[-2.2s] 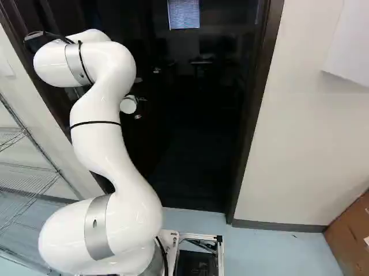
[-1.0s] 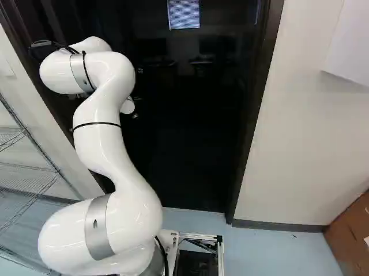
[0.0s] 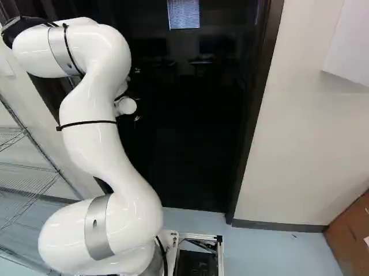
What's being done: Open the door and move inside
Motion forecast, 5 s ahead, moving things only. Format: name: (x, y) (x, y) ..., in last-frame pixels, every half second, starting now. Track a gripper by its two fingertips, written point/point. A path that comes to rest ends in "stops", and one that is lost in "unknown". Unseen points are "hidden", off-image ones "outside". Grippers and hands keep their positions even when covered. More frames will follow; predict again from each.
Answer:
black robot gripper: (129, 92)/(142, 92) (130, 93)/(144, 93) (131, 93)/(145, 93) (132, 94)/(146, 94) (133, 95)/(147, 95) (133, 98)/(149, 98) (135, 99)/(150, 99) (136, 100)/(153, 100) stops

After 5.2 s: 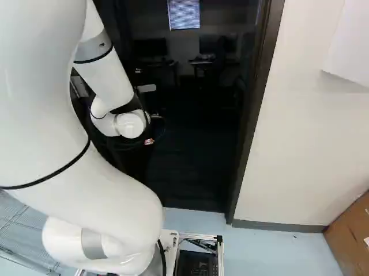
dark brown door: (116, 87) (115, 87) (113, 90) (109, 93) (105, 97) (100, 102) (94, 108) (88, 116) (80, 126) (74, 134) (69, 142)

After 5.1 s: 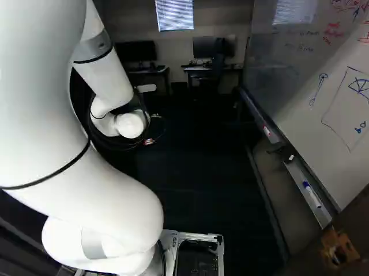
dark brown door: (67, 144) (60, 153) (54, 160) (48, 172) (40, 189) (33, 207) (27, 226) (22, 241) (18, 256) hidden hidden

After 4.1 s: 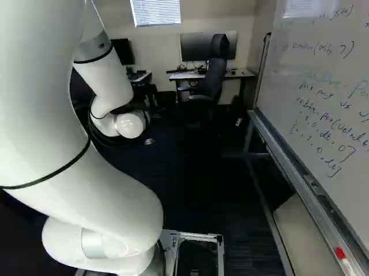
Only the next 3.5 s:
black robot gripper: (138, 102)/(155, 102) (138, 101)/(155, 101) (139, 101)/(156, 101) (147, 103)/(164, 105) (157, 107)/(174, 111) (170, 115)/(186, 121) (178, 120)/(194, 128) (181, 122)/(197, 131)

